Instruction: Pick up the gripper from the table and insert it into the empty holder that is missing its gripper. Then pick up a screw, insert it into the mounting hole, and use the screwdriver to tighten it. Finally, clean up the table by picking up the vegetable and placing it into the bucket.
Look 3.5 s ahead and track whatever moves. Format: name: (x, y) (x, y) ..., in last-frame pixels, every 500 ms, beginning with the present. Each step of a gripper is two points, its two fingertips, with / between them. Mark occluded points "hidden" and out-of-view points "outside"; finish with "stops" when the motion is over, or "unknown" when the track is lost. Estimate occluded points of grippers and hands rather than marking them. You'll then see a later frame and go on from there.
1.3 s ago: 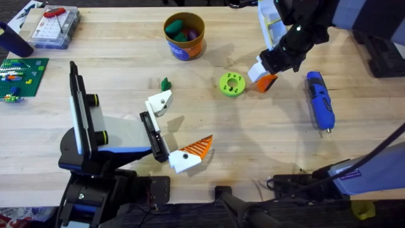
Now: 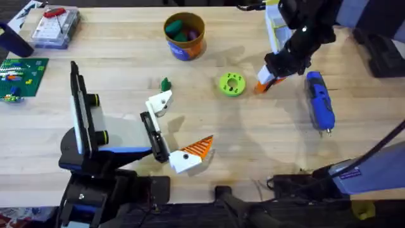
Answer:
orange gripper finger piece: (267, 82) (266, 66) (265, 50) (264, 34) (249, 31) (229, 40) (216, 63) (202, 91)
right gripper: (256, 88)/(260, 92) (258, 69)/(262, 74) (260, 50)/(263, 56) (263, 32)/(265, 37) (250, 32)/(252, 36) (235, 45)/(236, 47) (223, 65)/(225, 71) (210, 90)/(213, 97)

